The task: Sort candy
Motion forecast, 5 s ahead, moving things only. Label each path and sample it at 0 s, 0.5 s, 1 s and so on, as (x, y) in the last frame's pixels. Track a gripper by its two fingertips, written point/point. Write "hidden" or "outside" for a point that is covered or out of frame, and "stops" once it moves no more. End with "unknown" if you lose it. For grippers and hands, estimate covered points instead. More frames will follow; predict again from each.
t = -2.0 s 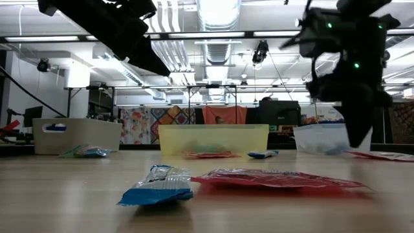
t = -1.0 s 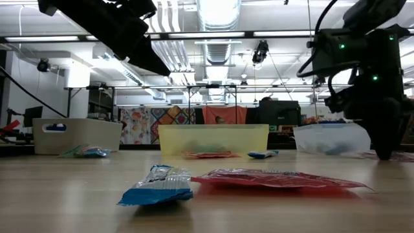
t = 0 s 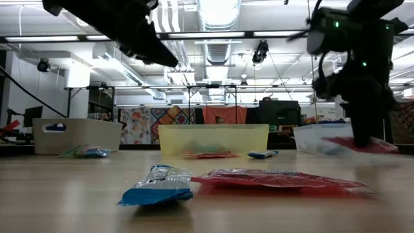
red candy packet: (361, 144) (261, 76) (229, 60) (222, 57) (180, 65) (149, 71) hidden hidden hidden hidden hidden
robot's left gripper: (173, 65)/(175, 64) (207, 48)/(208, 45) (219, 47)/(224, 42) (221, 46)/(221, 46) (208, 49)/(208, 49) (129, 70)/(129, 70) (92, 99)/(93, 100) (91, 104)/(94, 106) (93, 99)/(98, 103) (131, 76)/(135, 76) (138, 38)/(140, 34)
robot's right gripper: (361, 146)/(362, 146) (262, 80)/(262, 82) (226, 63)/(227, 64) (221, 62)/(221, 63) (221, 57)/(224, 67) (224, 51)/(228, 65) (227, 53)/(231, 68) (228, 55)/(233, 70) (231, 48)/(235, 66) (244, 41)/(245, 61) (260, 101)/(271, 104)

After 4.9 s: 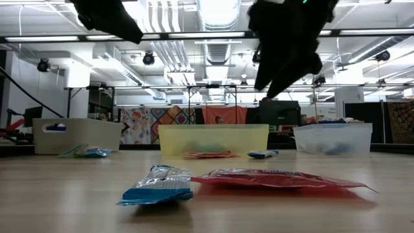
blue and white candy bar: (263, 154) (263, 154) (263, 154) (274, 155) (301, 158) (301, 158) (300, 158) (291, 155) (292, 119) (308, 100) (325, 120)
robot's right gripper: (258, 88)/(269, 95) (259, 138)/(269, 135) (265, 148)/(265, 148) (281, 155)/(282, 155) (310, 122)/(309, 122) (321, 139)/(309, 137) (314, 159)/(296, 152) (315, 173)/(304, 169) (306, 132)/(304, 132) (318, 101)/(318, 101) (330, 113)/(331, 113)

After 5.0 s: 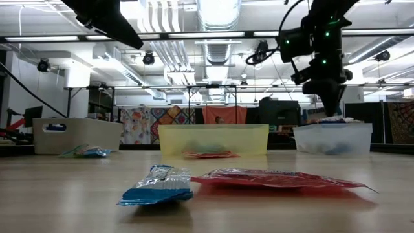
blue and white candy bar: (325, 120) (329, 142) hidden hidden hidden hidden hidden hidden hidden hidden hidden
green and blue candy bag: (87, 151) (87, 151) (87, 151) (87, 151) (87, 151) (87, 151) (89, 149) (92, 147) (95, 134) (129, 98) (159, 82)
robot's left gripper: (139, 45)/(141, 44) (140, 49)/(141, 47) (122, 84)/(125, 83) (105, 122)/(107, 123) (104, 134)/(105, 135) (100, 134)/(106, 141) (97, 146)/(103, 154) (99, 153)/(100, 154) (103, 143)/(103, 143) (133, 96)/(133, 96) (175, 72)/(175, 72)
robot's right gripper: (330, 113)/(331, 113) (327, 116)/(331, 113) (312, 106)/(317, 105) (306, 107)/(312, 106) (291, 100)/(297, 100) (288, 98)/(294, 99) (286, 97)/(292, 98) (286, 97)/(292, 98) (285, 93)/(290, 94) (270, 73)/(272, 76) (273, 69)/(275, 72)

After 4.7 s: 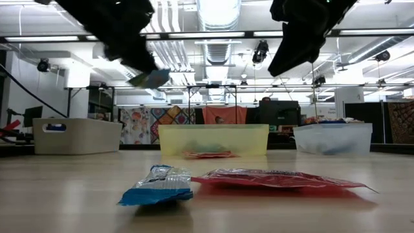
green and blue candy bag: (150, 79) (165, 84) (180, 89) (187, 125) (190, 148) stops
red candy packet: (211, 155) (211, 155) (211, 155) (211, 155) (211, 155) (211, 155) (211, 155) (211, 155) (218, 153) (223, 154) (226, 157)
robot's left gripper: (157, 77)/(157, 77) (181, 76)/(181, 76) (187, 83)/(187, 83) (191, 100)/(195, 100) (186, 79)/(186, 78) (181, 89)/(181, 87) (192, 108)/(194, 109) (195, 144)/(199, 147) (193, 163)/(195, 164) (196, 166)/(196, 166) (196, 166)/(196, 166)
robot's right gripper: (271, 71)/(273, 75) (275, 67)/(276, 71) (274, 66)/(276, 70) (273, 65)/(275, 70) (259, 94)/(262, 97) (248, 100)/(251, 103) (248, 104)/(252, 106) (252, 108)/(255, 110) (253, 110)/(256, 111) (249, 114)/(250, 115) (233, 154)/(238, 150)

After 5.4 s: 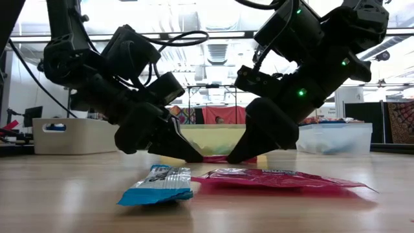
red candy packet: (225, 159) (225, 141) (222, 108) (211, 67) (191, 78) (172, 89) (117, 93) hidden hidden hidden hidden
robot's left gripper: (198, 162)/(198, 162) (191, 116)/(191, 116) (178, 70)/(174, 69) (193, 65)/(180, 60) (192, 58)/(188, 57) (181, 73)/(181, 73) (103, 74)/(103, 74) (89, 109)/(89, 109) (88, 111)/(88, 114) (85, 110)/(85, 112) (132, 61)/(126, 53)
robot's right gripper: (233, 168)/(238, 163) (235, 159)/(235, 159) (232, 96)/(232, 97) (225, 71)/(225, 71) (220, 65)/(220, 65) (220, 54)/(222, 66) (226, 55)/(229, 70) (225, 55)/(229, 70) (225, 54)/(229, 70) (228, 34)/(230, 56) (254, 39)/(250, 62)

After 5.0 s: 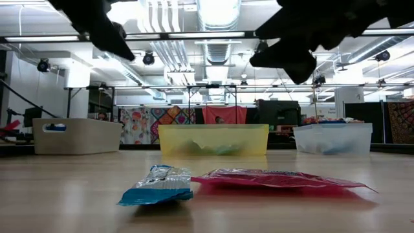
blue and white candy bar: (159, 186) (159, 186) (159, 186) (159, 186) (159, 186) (160, 186) (179, 178) (202, 145) (195, 51) (188, 33) (180, 15)
red Twizzlers packet: (279, 179) (279, 179) (279, 179) (279, 179) (279, 179) (279, 179) (287, 178) (298, 177) stops
robot's left gripper: (132, 61)/(126, 53) (111, 52)/(89, 38) (60, 50)/(23, 22) (38, 16)/outside (124, 58)/(62, 66) (176, 158)/(135, 181) (180, 187)/(162, 198) (169, 177)/(169, 177) (164, 51)/(164, 51) (158, 3)/(157, 3) (166, 12)/(166, 12)
robot's right gripper: (254, 39)/(250, 62) (283, 42)/(283, 77) (284, 39)/(295, 63) (249, 43)/(268, 69) (298, 16)/(309, 53) (307, 16)/(317, 52) (306, 18)/(315, 53) (296, 46)/(300, 70) (266, 36)/(266, 47) outside outside

